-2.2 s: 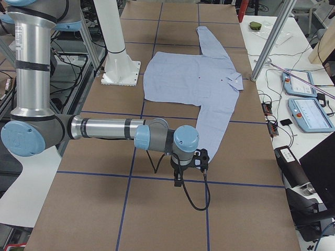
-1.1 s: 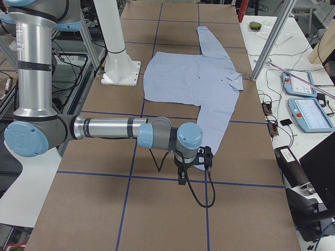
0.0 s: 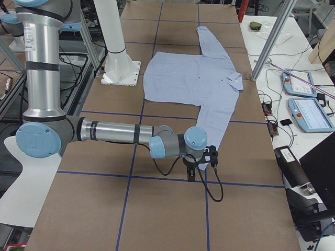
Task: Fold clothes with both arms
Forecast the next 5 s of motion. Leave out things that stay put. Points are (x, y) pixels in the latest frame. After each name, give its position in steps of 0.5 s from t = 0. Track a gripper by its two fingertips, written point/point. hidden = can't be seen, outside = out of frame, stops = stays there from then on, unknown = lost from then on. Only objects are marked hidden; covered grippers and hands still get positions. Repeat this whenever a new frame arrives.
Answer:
robot's right gripper: (189, 163)/(190, 180) (190, 161)/(190, 177) (190, 156)/(191, 172) (191, 155)/(192, 169) (192, 157)/(193, 167) (191, 158)/(192, 167) (191, 160)/(191, 167) (191, 163)/(191, 163) (195, 156)/(195, 156) (203, 129)/(203, 129) (211, 91)/(211, 91)

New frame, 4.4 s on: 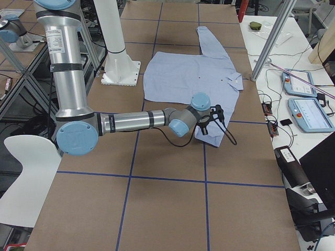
light blue long-sleeved shirt: (197, 85) (197, 82) (196, 79) (195, 78) stops
robot's right gripper: (201, 136)/(201, 136) (210, 98)/(210, 98) (212, 68)/(212, 68) (211, 51)/(211, 51) (209, 46)/(209, 46) (205, 53)/(205, 53) (205, 52)/(206, 54) (203, 48)/(206, 55) (208, 54)/(211, 62) (219, 71)/(220, 80) (226, 85)/(227, 94)

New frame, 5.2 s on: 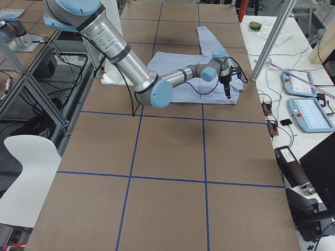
robot's left gripper: outside outside outside outside outside outside outside (201, 2)/(201, 7) (199, 13)/(200, 18) (199, 22)/(201, 26) (200, 26)/(202, 29)
robot's right gripper: (228, 90)/(229, 99) (230, 96)/(231, 104) (230, 98)/(231, 104) (231, 101)/(231, 104) (233, 102)/(233, 103) (235, 106)/(235, 107) (235, 104)/(236, 107) (233, 90)/(235, 100) (218, 74)/(219, 85) (204, 71)/(207, 82) (200, 76)/(203, 88)

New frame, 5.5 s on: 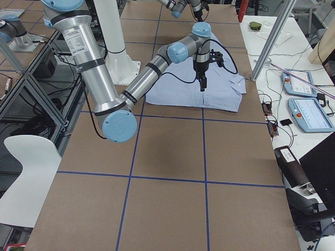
robot's left gripper: (201, 27)/(202, 30) (201, 28)/(202, 30) (201, 29)/(202, 30) (202, 30)/(202, 30) (203, 29)/(203, 29) (210, 29)/(210, 29) (212, 38)/(212, 38) (215, 46)/(215, 46) (213, 49)/(213, 49) (209, 53)/(209, 53) (208, 63)/(208, 63)
robot's right gripper: (199, 80)/(202, 91) (198, 80)/(202, 91) (198, 80)/(202, 91) (198, 80)/(202, 92) (196, 84)/(199, 95) (189, 90)/(191, 102) (182, 93)/(184, 105) (179, 98)/(181, 110) stops

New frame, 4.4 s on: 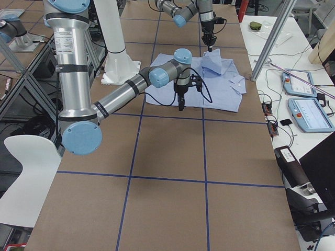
robot's left gripper: (210, 52)/(210, 52) (207, 60)/(208, 60) (203, 73)/(203, 73) (197, 78)/(197, 78) (194, 74)/(198, 75) (191, 64)/(195, 65) (185, 49)/(187, 51) (183, 45)/(185, 48) stops
robot's right gripper: (179, 98)/(180, 110) (179, 98)/(180, 111) (179, 99)/(180, 111) (179, 98)/(180, 110) (180, 97)/(181, 109) (178, 88)/(179, 100) (167, 86)/(166, 96) (158, 92)/(156, 102) (152, 95)/(150, 105) (149, 96)/(147, 105) (148, 98)/(147, 105)

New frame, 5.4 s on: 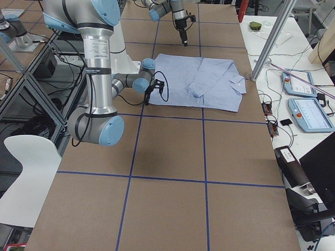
robot's left gripper: (184, 44)/(186, 47) (184, 44)/(186, 47) (184, 44)/(186, 46) (184, 44)/(186, 46) (184, 44)/(186, 46) (183, 44)/(186, 47) (172, 47)/(174, 51) (165, 50)/(166, 55) (164, 51)/(165, 56) stops
robot's right gripper: (148, 99)/(147, 105) (148, 99)/(146, 105) (147, 100)/(146, 105) (147, 101)/(146, 105) (146, 102)/(146, 102) (147, 99)/(147, 99) (149, 94)/(149, 94) (150, 90)/(150, 90) stops

